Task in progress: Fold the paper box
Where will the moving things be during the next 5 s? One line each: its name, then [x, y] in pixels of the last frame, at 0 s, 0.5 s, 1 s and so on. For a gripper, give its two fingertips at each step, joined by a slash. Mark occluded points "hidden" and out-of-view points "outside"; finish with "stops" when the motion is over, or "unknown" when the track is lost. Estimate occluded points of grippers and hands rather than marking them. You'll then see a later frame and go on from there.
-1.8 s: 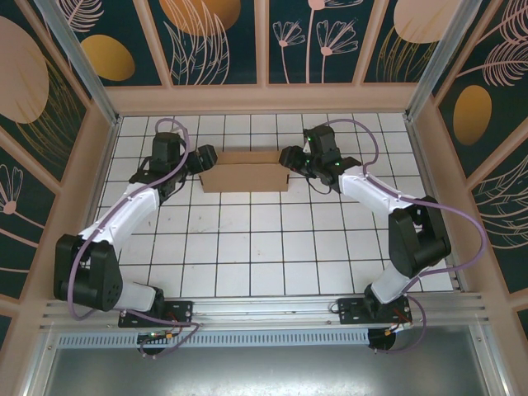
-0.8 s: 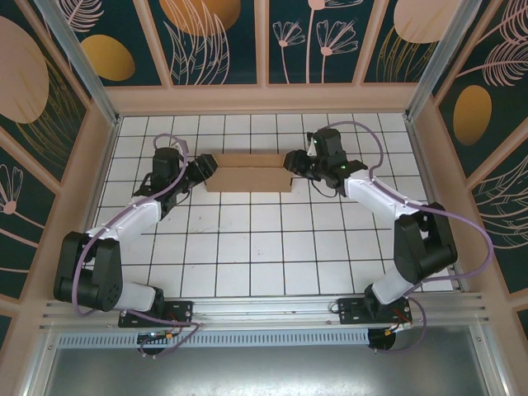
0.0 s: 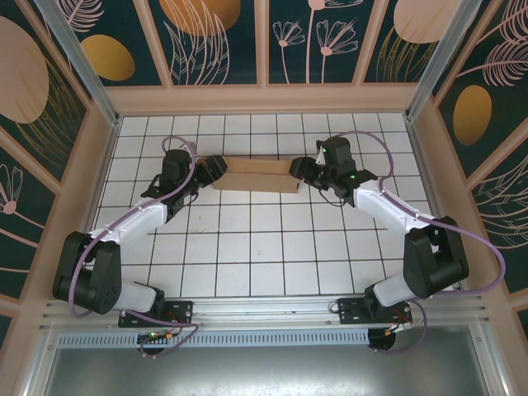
robot's left gripper: [207, 172]/[224, 162] [204, 172]/[225, 160] [204, 161]/[225, 149] [204, 157]/[225, 145] [183, 146]/[208, 136] [175, 159]/[204, 155] [174, 146]/[204, 149] [197, 145]/[217, 163] [191, 142]/[205, 162] [194, 134]/[203, 149] [200, 138]/[206, 150]
robot's right gripper: [291, 169]/[303, 174] [292, 171]/[308, 180] [297, 160]/[313, 170] [298, 159]/[313, 169] [308, 156]/[322, 160] [306, 159]/[319, 156] [301, 165]/[311, 160] [294, 186]/[303, 175] [305, 193]/[314, 181] [302, 172]/[309, 163] [312, 140]/[318, 128]

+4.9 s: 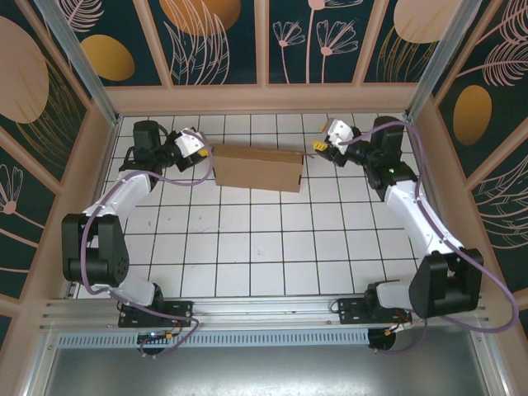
robot's left gripper: [199, 137]/[206, 149] [203, 139]/[206, 146] [204, 142]/[206, 145] [205, 143]/[205, 144] [205, 143]/[205, 144] [207, 144]/[208, 144] [211, 150]/[211, 150] stops
robot's right gripper: [313, 142]/[320, 130] [309, 149]/[314, 136] [303, 158]/[307, 145] [306, 157]/[310, 145] [307, 156]/[308, 152] [305, 153]/[305, 153] [303, 149]/[303, 149] [302, 147]/[302, 147] [302, 148]/[302, 148] [304, 151]/[304, 151] [303, 155]/[303, 155]

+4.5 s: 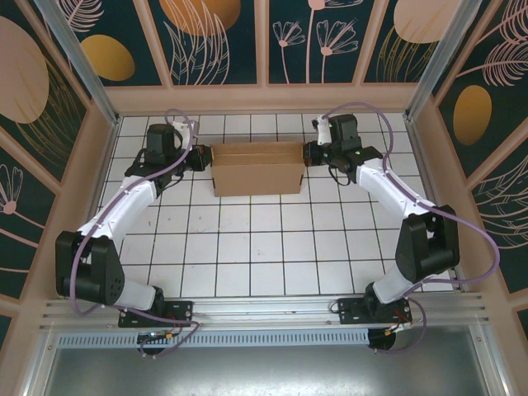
brown cardboard box: [257, 168] [254, 170] [252, 172] [251, 172] [251, 174] stops
robot's left gripper: [211, 152]/[212, 152] [208, 152]/[209, 152] [204, 156]/[204, 156] [202, 160]/[203, 160] [202, 162]/[203, 162] stops
robot's right gripper: [304, 151]/[304, 151] [302, 155]/[303, 155] [299, 155]/[300, 155] [298, 156]/[298, 156] [297, 158]/[297, 158] [297, 160]/[297, 160] [296, 159]/[296, 159] [296, 158]/[296, 158] [297, 161]/[297, 161] [296, 162]/[296, 162] [297, 165]/[299, 165]

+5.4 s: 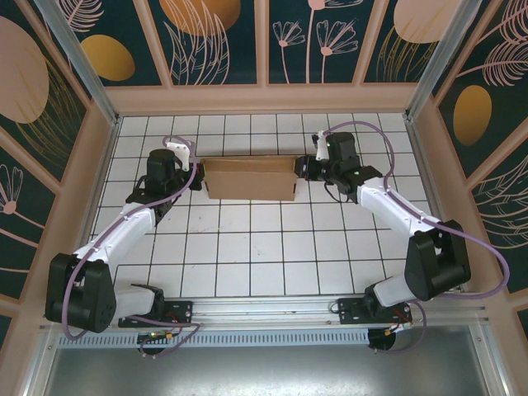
robot's right gripper: [296, 165]/[303, 166] [295, 170]/[302, 169] [294, 165]/[301, 165] [298, 166]/[298, 166] [298, 166]/[298, 166] [297, 167]/[300, 167] [297, 164]/[311, 163] [295, 149]/[305, 153] [299, 157]/[308, 157] [299, 165]/[300, 165] [300, 164]/[300, 164]

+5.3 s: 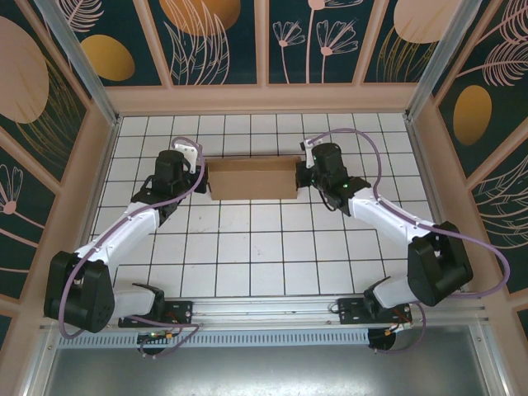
robot's right gripper: [300, 165]/[300, 165] [294, 167]/[307, 164] [295, 151]/[306, 152] [296, 161]/[301, 161] [296, 158]/[302, 158] [297, 157]/[303, 157] [297, 158]/[303, 158] [296, 167]/[303, 167] [295, 170]/[306, 171] [294, 170]/[302, 170] [294, 169]/[298, 169]

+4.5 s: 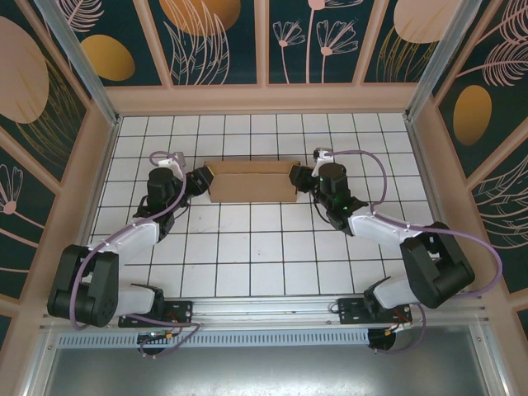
brown cardboard box: [252, 181] [252, 181] [252, 167] [258, 170] [260, 187] [262, 190] [263, 186] [263, 176] stops
robot's left gripper: [203, 175]/[211, 171] [206, 173]/[210, 171] [207, 158]/[209, 156] [212, 169]/[216, 168] [205, 198]/[220, 194] [205, 184]/[220, 180] [219, 190]/[227, 187] [218, 178]/[231, 173] [161, 150]/[192, 148] [138, 186]/[167, 179] [144, 181]/[173, 178]
robot's right gripper: [294, 170]/[302, 170] [294, 169]/[298, 169] [294, 154]/[298, 155] [299, 163]/[304, 163] [296, 199]/[314, 198] [308, 186]/[323, 189] [297, 185]/[305, 187] [297, 175]/[308, 178] [328, 148]/[356, 152] [358, 182]/[387, 188] [359, 178]/[387, 183]

